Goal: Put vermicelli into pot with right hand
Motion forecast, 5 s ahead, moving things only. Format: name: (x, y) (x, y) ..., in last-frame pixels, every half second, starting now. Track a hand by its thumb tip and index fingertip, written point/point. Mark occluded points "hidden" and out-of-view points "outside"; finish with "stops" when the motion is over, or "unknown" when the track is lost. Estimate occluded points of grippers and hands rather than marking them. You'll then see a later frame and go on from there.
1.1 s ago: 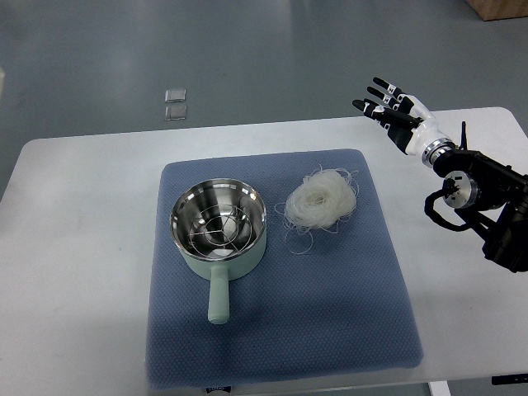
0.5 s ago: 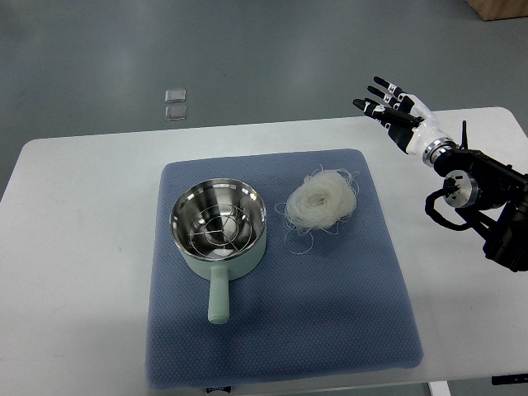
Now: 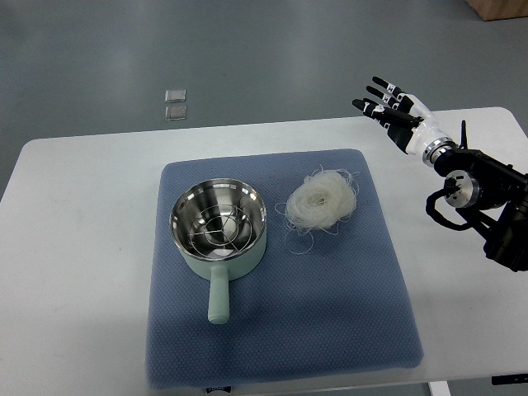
white vermicelli bundle: (320, 200) (320, 200) (320, 200) (320, 200) (320, 202) (321, 203) (323, 205) (315, 189) (272, 151) (228, 147) (221, 177)
right robot hand: (366, 110)/(353, 101) (371, 109)/(358, 101) (373, 107)/(360, 99) (357, 112)/(342, 106) (348, 154)/(322, 136) (339, 196)/(302, 165) (337, 221)/(299, 184) (331, 202)/(304, 166) (287, 164)/(264, 124) (250, 150)/(222, 104) (259, 149)/(229, 96)

